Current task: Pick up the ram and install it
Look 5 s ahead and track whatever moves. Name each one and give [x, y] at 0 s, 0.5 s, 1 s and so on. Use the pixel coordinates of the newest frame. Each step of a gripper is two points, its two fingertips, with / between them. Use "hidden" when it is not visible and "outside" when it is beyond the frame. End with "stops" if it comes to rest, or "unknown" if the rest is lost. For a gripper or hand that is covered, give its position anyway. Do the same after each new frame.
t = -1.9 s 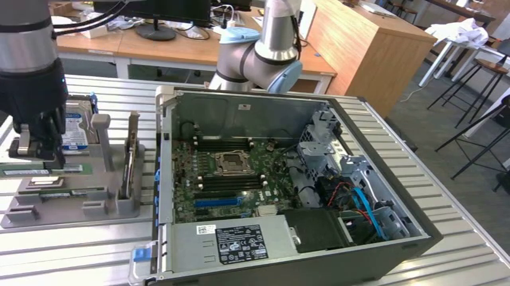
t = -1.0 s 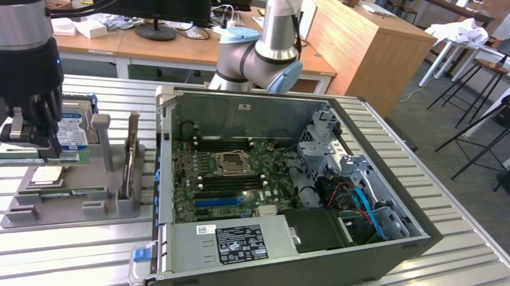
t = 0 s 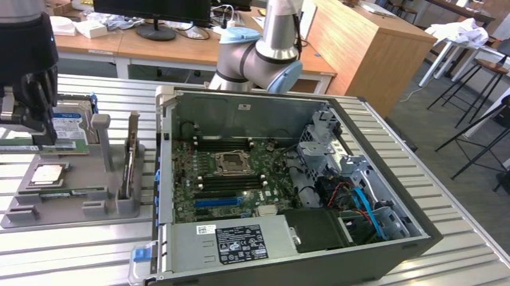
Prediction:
green RAM stick: [35, 145] [33, 139] [30, 132] [26, 126] [22, 119] [19, 113] [16, 111] [16, 110] [21, 110] [29, 110] [38, 110]
black robot gripper: [44, 145]/[45, 141] [41, 138]/[42, 134] [38, 131]/[40, 127] [36, 124]/[37, 120] [33, 117]/[35, 113] [31, 111]/[32, 107] [29, 108]/[31, 104] [30, 107]/[31, 103] [34, 107]/[36, 103] [42, 108]/[44, 104] [51, 108]/[53, 104]

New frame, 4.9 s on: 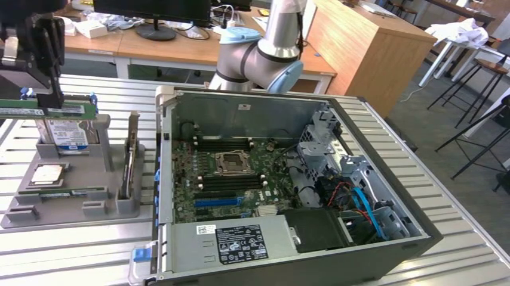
green RAM stick: [36, 110] [45, 110] [54, 110] [63, 111] [73, 111] [82, 111] [92, 112] [102, 112] [113, 112] [123, 113] [132, 113]
black robot gripper: [49, 108]/[51, 104] [60, 108]/[61, 104] [70, 109]/[71, 105] [80, 109]/[81, 105] [90, 110]/[92, 106] [100, 110]/[101, 106] [109, 110]/[111, 106] [119, 110]/[120, 106] [129, 111]/[130, 107] [139, 111]/[139, 107] [148, 112]/[149, 108]

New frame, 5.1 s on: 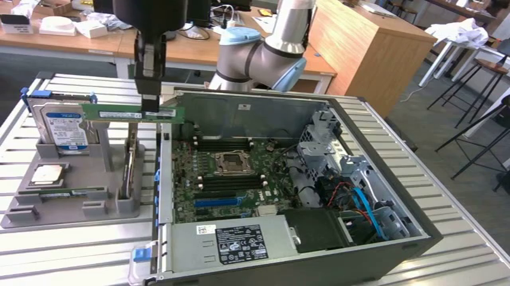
green RAM stick: [134, 114] [143, 114] [151, 114] [160, 115] [170, 115] [180, 115] [189, 115] [198, 115] [206, 116] [214, 116] [224, 117]
black robot gripper: [150, 112]/[151, 108] [159, 112]/[159, 108] [167, 113]/[168, 109] [177, 113]/[177, 109] [186, 113]/[187, 109] [196, 114]/[197, 110] [206, 114]/[207, 110] [216, 114]/[216, 110] [224, 114]/[224, 110] [232, 115]/[232, 111] [241, 115]/[241, 111]

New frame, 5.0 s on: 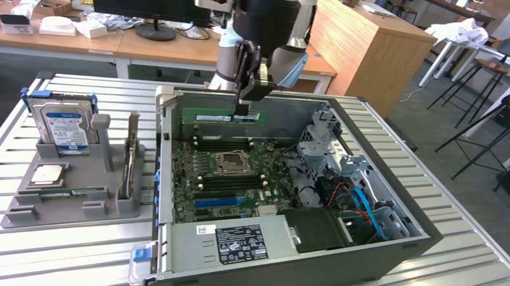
green RAM stick: [224, 117] [230, 117] [237, 117] [243, 118] [249, 118] [254, 118] [257, 117] [256, 114] [254, 112] [253, 109] [252, 106]
black robot gripper: [241, 115]/[241, 111] [247, 116]/[247, 112] [254, 116]/[254, 112] [260, 116]/[260, 112] [267, 117]/[267, 113] [272, 117]/[272, 113] [274, 116]/[274, 112] [273, 113]/[273, 109] [271, 111]/[271, 107] [269, 108]/[269, 104] [268, 106]/[268, 102]

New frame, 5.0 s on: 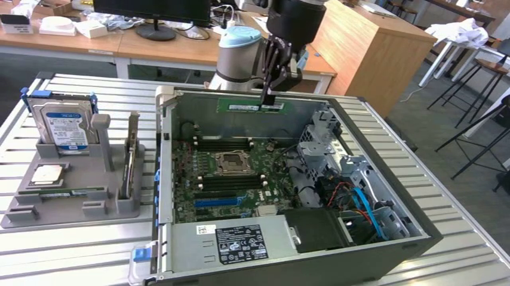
green RAM stick: [252, 106] [252, 110] [251, 114] [251, 118] [250, 122] [249, 125] [249, 125] [249, 125] [249, 125] [248, 127] [248, 130]
black robot gripper: [268, 106]/[268, 102] [267, 109]/[267, 105] [266, 113]/[266, 109] [265, 117]/[265, 113] [263, 120]/[263, 116] [262, 123]/[262, 119] [262, 124]/[262, 120] [262, 124]/[262, 120] [262, 124]/[262, 120] [262, 126]/[262, 122] [261, 130]/[261, 126]

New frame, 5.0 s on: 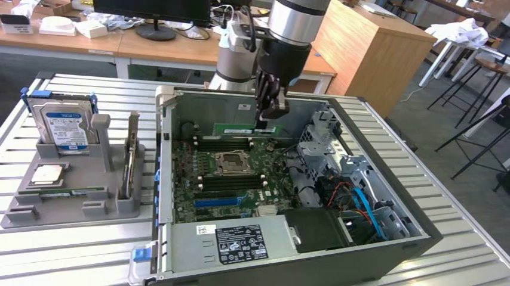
green RAM stick: [248, 130] [247, 131] [247, 133] [247, 134] [247, 135] [247, 137] stops
black robot gripper: [261, 130]/[261, 126] [261, 131]/[261, 127] [261, 132]/[261, 128] [261, 133]/[261, 130] [261, 134]/[261, 130] [260, 137]/[260, 133] stops

